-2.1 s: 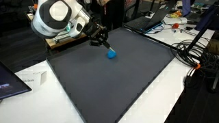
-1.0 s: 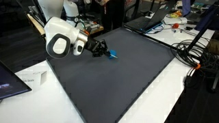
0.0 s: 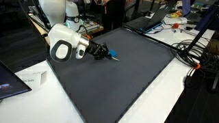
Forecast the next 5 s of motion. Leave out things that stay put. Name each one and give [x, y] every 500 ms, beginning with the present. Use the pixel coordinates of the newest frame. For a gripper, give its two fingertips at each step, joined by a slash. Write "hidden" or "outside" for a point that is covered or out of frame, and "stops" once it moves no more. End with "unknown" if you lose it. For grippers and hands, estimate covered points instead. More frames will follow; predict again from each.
wooden sculpting tool: [114, 58] [116, 58] [117, 58] [118, 56] [119, 54] [118, 54] [114, 53] [111, 54] [111, 53] [112, 50] [113, 46]
gripper: [110, 57]/[111, 56] [110, 58]/[111, 57] [113, 58]/[114, 56] [115, 55]/[116, 54] [115, 52]/[117, 51] [115, 52]/[117, 51] [111, 51]/[112, 49] [107, 51]/[108, 50] [107, 50]/[109, 49] [107, 47]/[109, 46] [111, 41]/[113, 40]

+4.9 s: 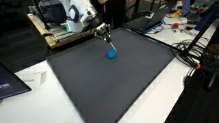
wooden sculpting tool: [112, 46] [116, 45] [114, 44] [115, 44] [115, 44] [116, 44] [119, 40] [123, 36] [128, 30] [127, 34] [124, 41]
gripper: [110, 42]/[111, 41] [114, 41]/[115, 40] [113, 39]/[114, 39] [113, 39]/[114, 39] [115, 39]/[116, 39] [114, 41]/[115, 40] [115, 40]/[116, 40] [124, 29]/[126, 29] [128, 24]/[130, 24] [127, 29]/[129, 29] [125, 36]/[126, 37]

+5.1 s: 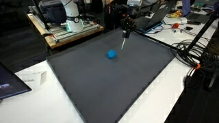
wooden sculpting tool: [124, 42] [122, 46] [121, 49] [119, 52] [116, 54] [115, 54] [118, 52] [121, 49] [121, 44] [114, 35] [109, 29]
gripper: [125, 37]/[126, 37] [124, 40]/[125, 41] [123, 44]/[124, 45] [120, 47]/[121, 48] [118, 49]/[119, 50] [116, 50]/[118, 50] [117, 49]/[119, 49] [120, 45]/[122, 45] [120, 40]/[122, 40] [112, 31]/[114, 31] [106, 25]/[107, 24]

